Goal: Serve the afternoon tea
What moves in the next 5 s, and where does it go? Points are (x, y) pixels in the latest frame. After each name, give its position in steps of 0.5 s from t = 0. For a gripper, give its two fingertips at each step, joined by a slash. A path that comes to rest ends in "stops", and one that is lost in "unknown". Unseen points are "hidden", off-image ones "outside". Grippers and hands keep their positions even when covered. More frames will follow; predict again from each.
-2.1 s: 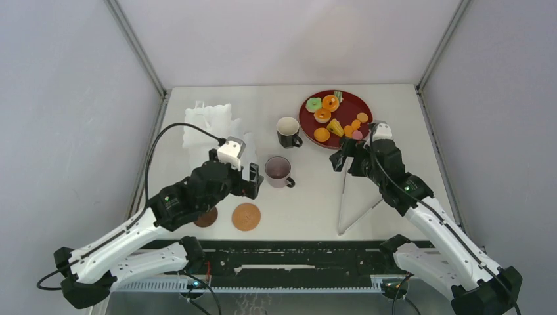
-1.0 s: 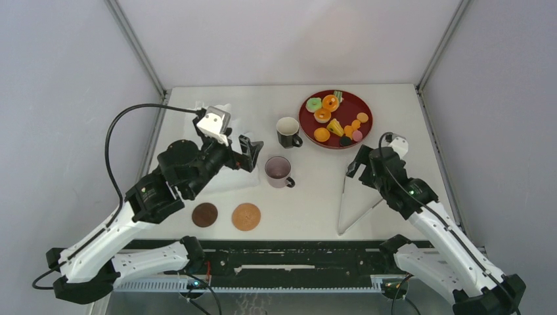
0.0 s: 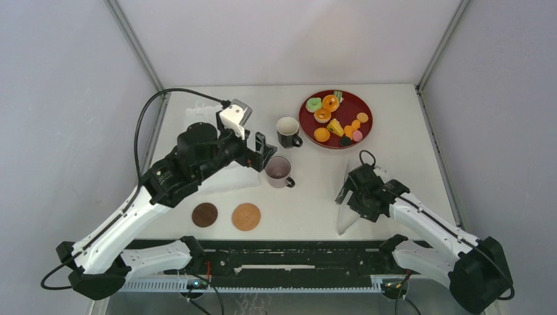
metal serving tongs: (357, 198) (357, 198) (359, 195) (359, 195) (359, 196) (359, 196) (359, 196) (356, 189) (356, 173) (352, 155) (350, 155)
robot's left gripper: (251, 132)/(276, 147) (254, 135)/(278, 150) (254, 137)/(278, 151) (254, 138)/(278, 153) (254, 139)/(278, 153) (246, 134)/(272, 147) (244, 134)/(270, 148) (243, 133)/(269, 147) (232, 116)/(260, 125) (176, 99)/(208, 98) (186, 105)/(209, 104)
robot's right gripper: (339, 203)/(361, 215) (340, 207)/(362, 219) (343, 202)/(363, 211) (354, 208)/(354, 208) (348, 201)/(372, 210) (348, 197)/(371, 206) (348, 200)/(366, 207) (355, 200)/(356, 201) (353, 169)/(357, 170) (349, 161)/(353, 161) (348, 162)/(353, 162)

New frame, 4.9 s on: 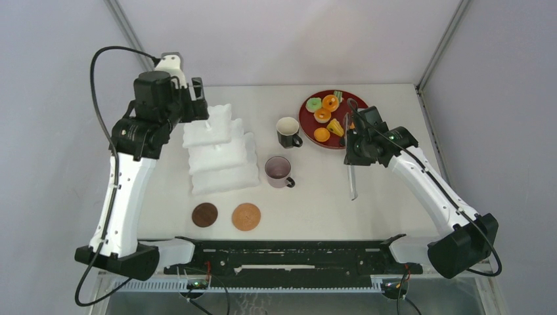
white three-tier stand: (220, 152) (221, 151) (229, 138) (238, 127) stops
metal serving tongs: (350, 155) (351, 155) (351, 155) (353, 156) (357, 157) (379, 163) stops
robot's left gripper: (179, 105)/(205, 103) (203, 106)/(204, 106) (213, 93)/(213, 93) (226, 81)/(226, 81) (217, 60)/(238, 62) (265, 93)/(289, 98) (294, 146)/(314, 146) (298, 142)/(317, 137) (294, 142)/(305, 139) (297, 148)/(298, 148) (301, 174)/(303, 173)
robot's right gripper: (348, 162)/(353, 162) (350, 161)/(354, 161) (350, 161)/(355, 161) (352, 162)/(356, 163) (355, 162)/(359, 162) (378, 167)/(382, 169) (380, 170)/(384, 171) (377, 172)/(381, 173) stops

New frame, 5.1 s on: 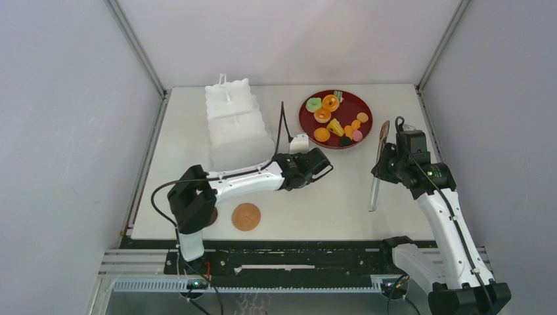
metal serving tongs: (378, 166) (374, 164) (357, 150) (352, 145) (351, 139) (349, 133) (347, 130) (346, 127) (345, 124) (342, 118) (329, 107)
yellow cake slice: (335, 128) (335, 128) (335, 128) (335, 128) (335, 128) (335, 128) (335, 128) (334, 127) (335, 125) (333, 116) (312, 96)
robot's left gripper: (301, 176)/(303, 176) (293, 179)/(311, 180) (273, 153)/(296, 158) (236, 133)/(259, 132) (234, 134)/(257, 133) (227, 131)/(250, 129) (226, 133)/(248, 131) (202, 123)/(226, 116) (194, 103)/(220, 97) (195, 99)/(221, 93) (187, 96)/(212, 89)
robot's right gripper: (375, 171)/(379, 172) (370, 172)/(375, 174) (352, 153)/(359, 153) (349, 149)/(360, 148) (348, 142)/(358, 139) (348, 138)/(358, 134) (346, 137)/(356, 132) (344, 132)/(353, 128) (345, 131)/(354, 128) (347, 120)/(356, 119) (328, 106)/(337, 104)

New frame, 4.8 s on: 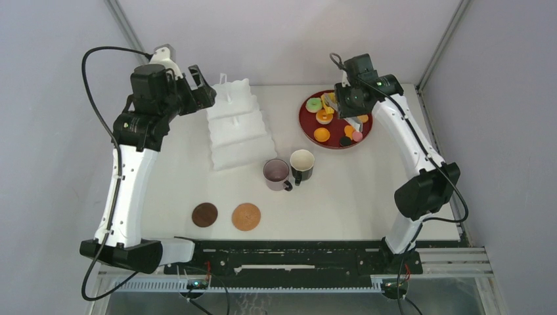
metal serving tongs: (342, 113) (298, 94) (266, 85) (263, 93) (261, 100) (259, 102) (259, 103) (270, 103) (303, 106) (345, 115) (345, 120)
yellow cake slice: (328, 104) (275, 78) (236, 66) (233, 77) (237, 86) (236, 89) (235, 91) (235, 92) (235, 92) (235, 92) (241, 90)
robot's left gripper: (189, 99)/(214, 92) (189, 92)/(214, 84) (170, 108)/(193, 96) (169, 111)/(191, 99) (169, 111)/(192, 99) (169, 111)/(192, 99) (170, 111)/(193, 99) (173, 110)/(195, 98) (200, 85)/(224, 82) (222, 79)/(230, 80) (234, 76)/(234, 76)
robot's right gripper: (340, 116)/(349, 114) (296, 79)/(306, 78) (262, 94)/(271, 91) (260, 100)/(269, 97) (260, 107)/(268, 104) (258, 110)/(267, 107) (256, 112)/(267, 107) (262, 106)/(274, 101) (317, 113)/(329, 111) (344, 119)/(356, 120) (340, 124)/(351, 126)

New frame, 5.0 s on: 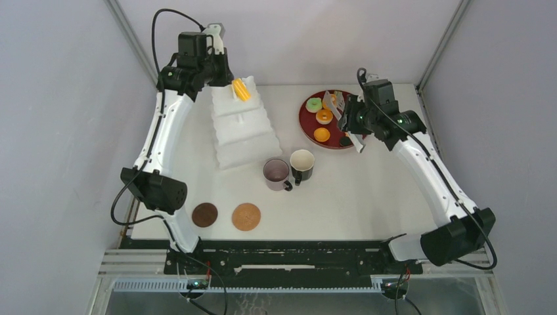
white three-tier stand: (244, 124) (254, 118) (258, 117) stops
metal serving tongs: (345, 120) (343, 139) (340, 143) (338, 143) (346, 124) (320, 112) (298, 112) (291, 113) (295, 111) (328, 121) (353, 129)
yellow cake slice: (241, 90) (253, 84) (259, 83) stops
round orange pastry: (322, 134) (322, 134) (322, 134) (321, 131) (326, 102) (297, 91) (276, 99) (267, 104) stops
robot's left gripper: (233, 77)/(233, 77) (245, 71)/(245, 71) (247, 66)/(255, 66) (238, 62)/(255, 61) (202, 53)/(224, 49) (178, 88)/(196, 76) (163, 89)/(182, 75) (161, 92)/(180, 79) (161, 94)/(181, 81) (158, 104)/(179, 90) (157, 129)/(179, 116)
robot's right gripper: (340, 124)/(351, 125) (338, 141)/(349, 142) (336, 145)/(345, 147) (338, 147)/(338, 147) (345, 131)/(346, 131) (320, 115)/(322, 116) (296, 116)/(298, 116) (284, 115)/(290, 116) (287, 114)/(296, 114) (322, 120)/(330, 121) (349, 132)/(358, 136)

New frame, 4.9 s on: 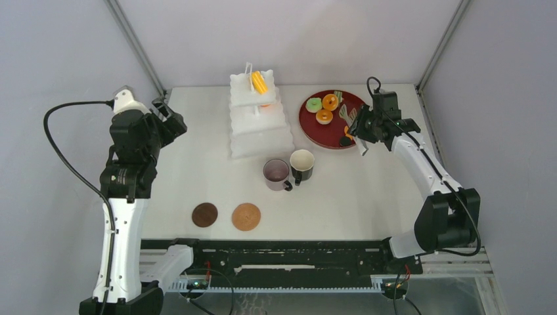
metal serving tongs: (353, 130) (350, 125) (348, 120) (345, 116) (347, 115) (345, 118) (317, 137) (299, 140) (286, 137) (273, 133) (273, 132)
orange glazed donut: (330, 103) (330, 102) (330, 102) (331, 102) (333, 96) (328, 94) (287, 113) (266, 118) (255, 116) (244, 114) (242, 111)
robot's right gripper: (349, 132)/(358, 135) (344, 128)/(353, 132) (338, 115)/(347, 119) (340, 119)/(346, 122) (344, 124)/(345, 125) (345, 119)/(348, 120) (315, 140)/(318, 140) (294, 149)/(297, 149) (276, 143)/(279, 143) (268, 138)/(271, 139) (266, 135)/(274, 136)

